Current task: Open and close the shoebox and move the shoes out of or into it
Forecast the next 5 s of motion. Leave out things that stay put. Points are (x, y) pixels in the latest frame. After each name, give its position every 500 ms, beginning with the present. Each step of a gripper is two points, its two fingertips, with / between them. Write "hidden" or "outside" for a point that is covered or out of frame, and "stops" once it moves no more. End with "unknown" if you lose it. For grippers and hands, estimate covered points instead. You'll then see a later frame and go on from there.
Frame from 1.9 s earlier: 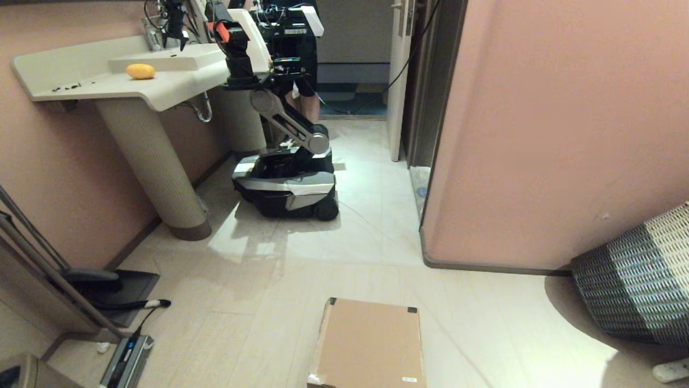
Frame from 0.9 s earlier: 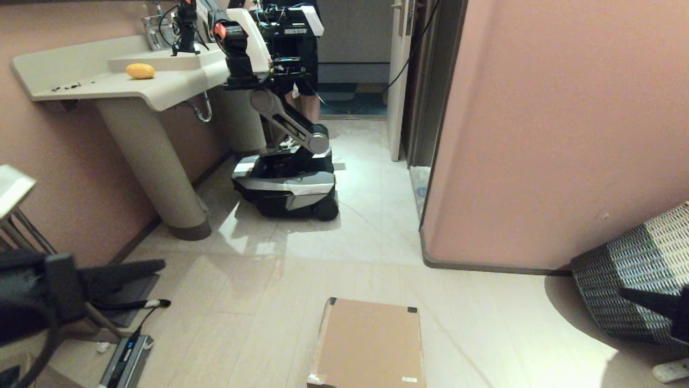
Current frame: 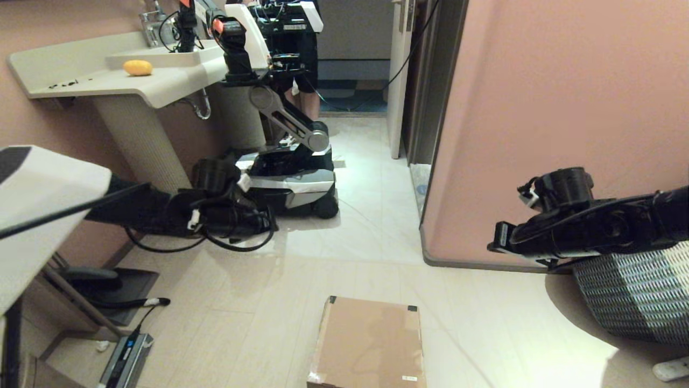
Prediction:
brown cardboard shoebox: (368, 347) (368, 347) (368, 347) (368, 346) (368, 339) (369, 329) (369, 316) (370, 302) (371, 289) (372, 280) (373, 274)
robot's left gripper: (271, 231)/(272, 231) (281, 255)/(282, 254) (290, 265)/(291, 264) (295, 266)/(297, 265) (296, 284)/(297, 284) (292, 283)/(293, 283) (291, 286)/(292, 286) (293, 286)/(294, 286) (296, 281)/(298, 280) stops
robot's right gripper: (487, 244)/(488, 245) (461, 271)/(462, 271) (454, 283)/(455, 284) (449, 282)/(450, 282) (455, 297)/(457, 297) (460, 300)/(461, 300) (461, 303)/(462, 303) (457, 303)/(458, 303) stops

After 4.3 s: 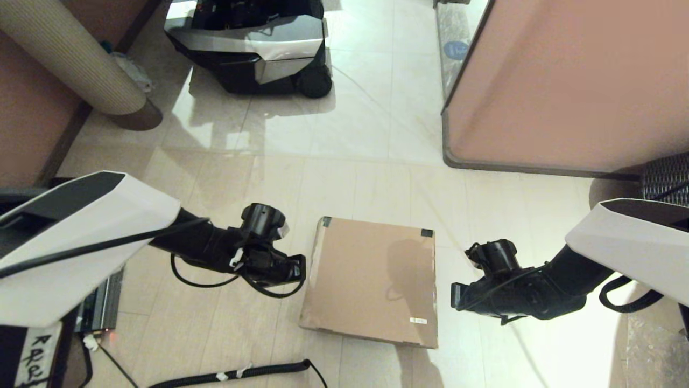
brown cardboard shoebox: (371, 282) (372, 276) (373, 271) (374, 265) (374, 265) (374, 265) (374, 265) (374, 264) (372, 260) stops
robot's left gripper: (297, 280)/(298, 280) (299, 282)/(300, 282) (287, 268)/(289, 268) (284, 269)/(285, 268) (293, 272)/(294, 272) (301, 272)/(302, 272) (301, 271)/(302, 271) (302, 273)/(304, 273) (300, 265)/(301, 265) (297, 255)/(298, 255) (293, 236)/(295, 236)
robot's right gripper: (452, 299)/(453, 299) (453, 300)/(454, 300) (453, 301)/(454, 302) (452, 303)/(453, 303) (446, 298)/(447, 298) (445, 297)/(446, 297) (445, 301)/(447, 301) (438, 293)/(439, 293) (435, 282)/(436, 282) (445, 278)/(446, 279) (445, 272)/(446, 273)

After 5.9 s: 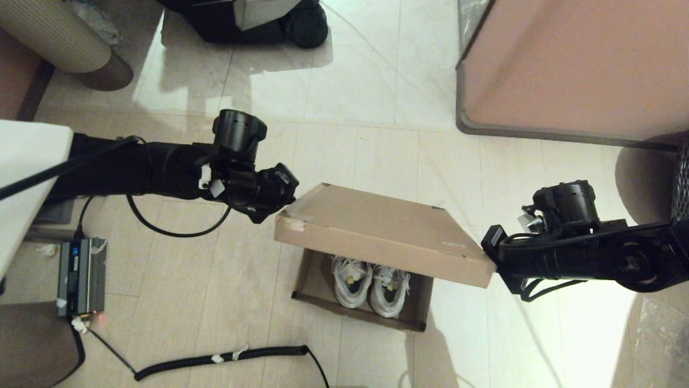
white left-foot sneaker: (351, 257) hidden hidden hidden hidden hidden hidden hidden hidden (366, 254) (359, 253)
white right-foot sneaker: (392, 265) hidden hidden hidden hidden hidden hidden hidden hidden (405, 260) (399, 257)
robot's left gripper: (291, 202)/(292, 201) (280, 201)/(282, 200) (277, 240)/(279, 240) (297, 258)/(298, 258) (297, 262)/(298, 262) (304, 270)/(305, 270) (307, 273)/(308, 273) (307, 268)/(308, 267) (306, 256)/(307, 255) (293, 239)/(295, 238) (258, 227)/(259, 227)
robot's right gripper: (460, 257)/(461, 258) (468, 247)/(469, 249) (472, 275)/(473, 276) (453, 292)/(455, 293) (446, 303)/(448, 303) (445, 303)/(446, 303) (442, 297)/(443, 298) (443, 291)/(444, 291) (447, 288)/(448, 289) (446, 277)/(447, 279) (447, 276)/(447, 277)

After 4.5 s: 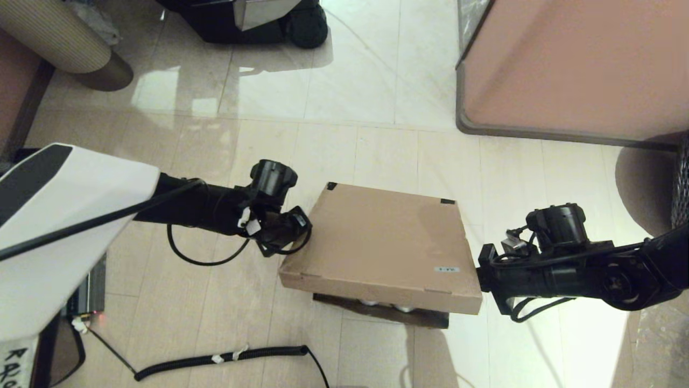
brown cardboard shoebox: (383, 253) (378, 249) (373, 246) (369, 239) (374, 211) (371, 200) (367, 207) stops
white left-foot sneaker: (366, 254) (360, 253) (354, 251) (348, 249) stops
white right-foot sneaker: (406, 260) (400, 257) (394, 255) (388, 253) stops
robot's left gripper: (296, 240)/(297, 239) (261, 227)/(262, 227) (250, 232)/(251, 230) (245, 232)/(246, 230) (241, 222)/(242, 221) (241, 222)/(242, 220) (260, 235)/(261, 234) (244, 281)/(246, 280) (236, 284)/(238, 283) (236, 279)/(238, 278) (238, 276)/(240, 275)
robot's right gripper: (446, 277)/(447, 279) (447, 276)/(447, 278) (445, 262)/(445, 264) (441, 229)/(442, 231) (446, 174)/(446, 176) (448, 140)/(447, 142) (433, 194)/(433, 195) (410, 274)/(412, 274) (375, 296)/(401, 300) (354, 281)/(388, 287) (350, 262)/(386, 269)

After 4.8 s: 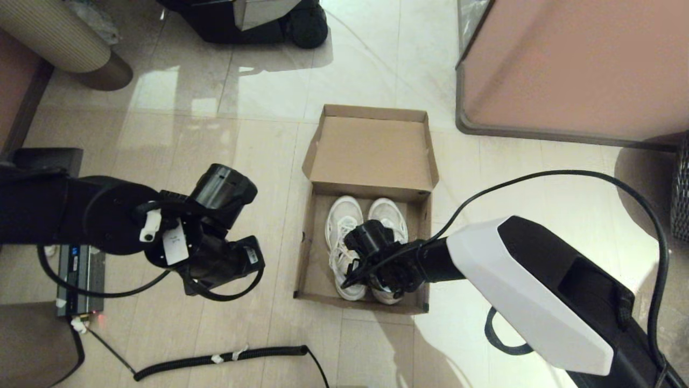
white left-foot sneaker: (347, 248) (350, 246) (353, 244) (357, 242) (361, 237) (375, 215) (424, 209) (476, 218) (495, 236) (490, 245) (484, 242)
white right-foot sneaker: (388, 251) (389, 249) (391, 247) (394, 245) (403, 245) (425, 229) (479, 228) (529, 238) (543, 252) (533, 257) (523, 257)
robot's left gripper: (238, 276)/(240, 275) (239, 277)/(240, 276) (239, 276)/(241, 276) (238, 277)/(239, 276) (235, 279)/(237, 278) (235, 284)/(237, 284) (235, 289)/(237, 288) (235, 290)/(237, 289) (227, 301)/(229, 301) stops
robot's right gripper: (349, 270)/(384, 277) (355, 258)/(391, 262) (367, 260)/(384, 262) (373, 249)/(381, 250) (379, 236)/(387, 239) (397, 214)/(406, 218) (454, 195)/(463, 200) (508, 212)/(517, 216) (524, 237)/(533, 240) (511, 253)/(518, 255) (503, 254)/(522, 260)

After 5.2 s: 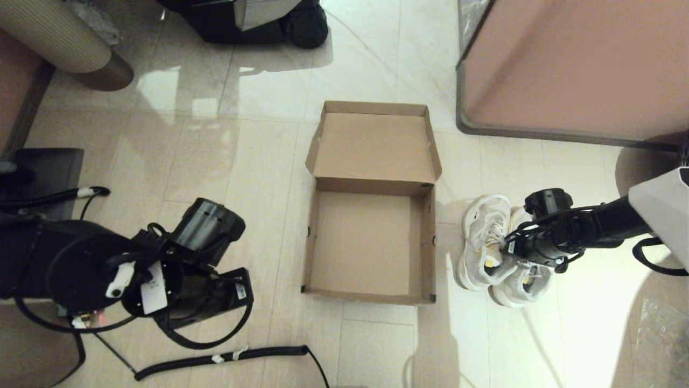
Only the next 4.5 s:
robot's left gripper: (226, 303)/(228, 303) (223, 303)/(224, 303) (224, 305)/(226, 304) (259, 274)/(260, 274) (311, 254)/(312, 253) (319, 273)/(321, 273) (316, 284)/(317, 284) (315, 292)/(316, 292) (315, 297)/(316, 297) (312, 301)/(314, 301)
robot's right gripper: (503, 249)/(530, 257) (508, 240)/(547, 251) (472, 223)/(501, 232) (437, 236)/(439, 236) (417, 255)/(418, 255) (413, 259)/(414, 259) (421, 280)/(423, 280) (421, 287)/(423, 287) (419, 289)/(420, 289) (423, 298)/(424, 298)

